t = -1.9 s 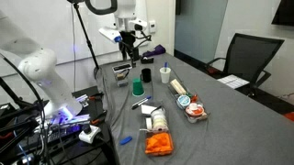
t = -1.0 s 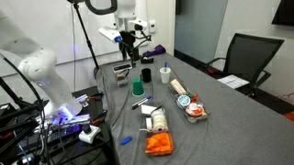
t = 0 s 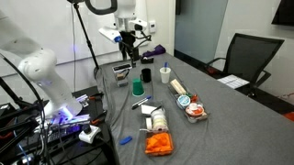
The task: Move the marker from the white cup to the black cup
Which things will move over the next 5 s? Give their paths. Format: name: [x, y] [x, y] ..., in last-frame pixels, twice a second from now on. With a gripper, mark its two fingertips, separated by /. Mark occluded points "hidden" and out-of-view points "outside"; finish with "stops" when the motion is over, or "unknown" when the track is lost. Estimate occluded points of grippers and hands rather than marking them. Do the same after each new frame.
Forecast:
gripper: [134, 67]/[125, 60] [136, 66]/[128, 59] [150, 63]/[140, 57] [160, 63]/[148, 58] [163, 64]/[151, 59] [163, 64]/[153, 60] [164, 67]/[155, 64] [166, 67]/[157, 64] [169, 67]/[161, 64] stops

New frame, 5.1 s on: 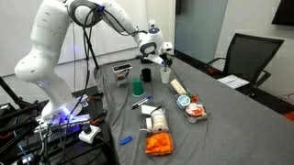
blue-capped marker: [165, 71] [165, 71] [165, 71] [165, 71] [165, 71] [165, 71] [165, 70] [165, 68] [164, 60] [160, 57] [155, 59]
gripper: [170, 67]/[161, 64] [169, 65]/[160, 63] [169, 65]/[160, 63] [168, 67]/[161, 66] [166, 67]/[164, 67] [166, 67]/[164, 67] [167, 65]/[165, 65] [167, 61]/[165, 61] [166, 56]/[164, 56] [163, 52]/[161, 52] [158, 54]/[156, 54]

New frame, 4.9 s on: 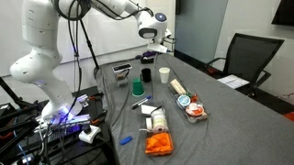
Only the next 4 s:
blue-capped marker: [156, 58] [151, 63] [149, 66] [148, 68] [147, 70] stops
gripper: [159, 54]/[156, 53] [155, 57]/[153, 56] [153, 60]/[151, 59] [151, 63]/[149, 63] [149, 66]/[147, 65] [152, 67]/[144, 64] [159, 66]/[149, 66] [163, 66]/[153, 68] [163, 63]/[153, 65]

